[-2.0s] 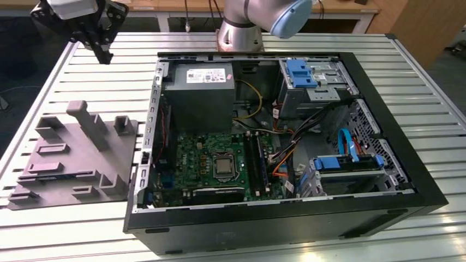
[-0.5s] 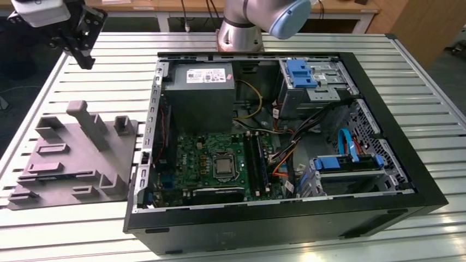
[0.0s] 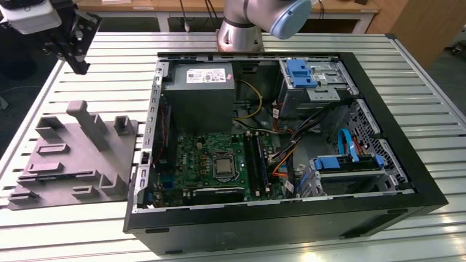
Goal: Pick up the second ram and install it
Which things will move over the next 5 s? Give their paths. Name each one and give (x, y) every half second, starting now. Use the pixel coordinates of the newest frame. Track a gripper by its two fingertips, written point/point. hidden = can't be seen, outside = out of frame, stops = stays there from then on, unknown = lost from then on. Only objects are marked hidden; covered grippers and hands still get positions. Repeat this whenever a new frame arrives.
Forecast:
gripper: (88, 78)/(88, 78) (83, 84)/(83, 84) (79, 91)/(78, 91) (72, 98)/(72, 98) (67, 103)/(66, 103) (60, 107)/(60, 107) (53, 111)/(53, 111) (48, 114)/(48, 114) (45, 118)/(45, 118) (43, 122)/(42, 122) (40, 127)/(40, 127)

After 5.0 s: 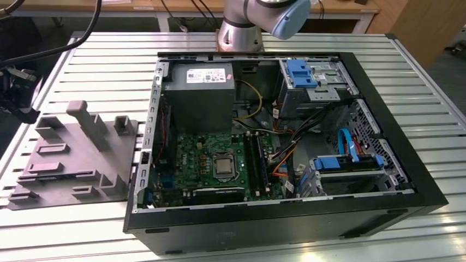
gripper: (40, 127)/(40, 127) (38, 131)/(38, 131) (37, 136)/(37, 136) (36, 141)/(36, 141) (37, 147)/(37, 147) (39, 151)/(39, 151) stops

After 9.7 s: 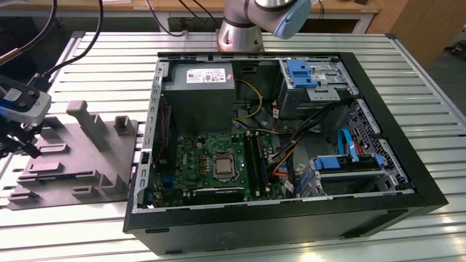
gripper: (43, 159)/(42, 159) (43, 160)/(43, 160) (43, 161)/(43, 161) (43, 162)/(43, 162) (43, 163)/(43, 163) (44, 164)/(44, 164) (44, 165)/(44, 165) (45, 166)/(45, 166) stops

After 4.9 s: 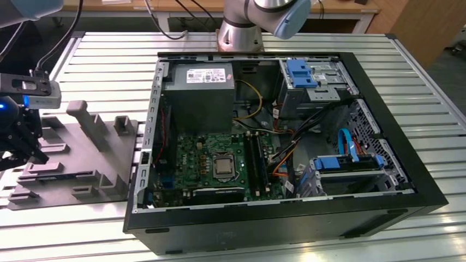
gripper: (48, 167)/(48, 167) (49, 168)/(49, 169) (51, 170)/(51, 170) (53, 171)/(53, 171) (55, 172)/(55, 172) (55, 174)/(55, 174) (55, 175)/(55, 175) stops

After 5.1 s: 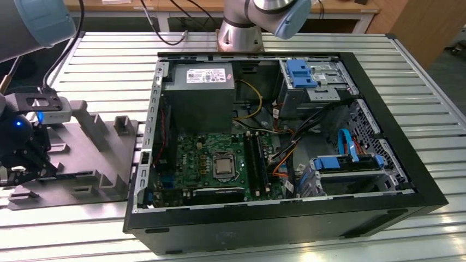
gripper: (58, 178)/(57, 178) (56, 178)/(56, 178) (55, 178)/(55, 179) (55, 178)/(55, 179) (57, 174)/(54, 183) stops

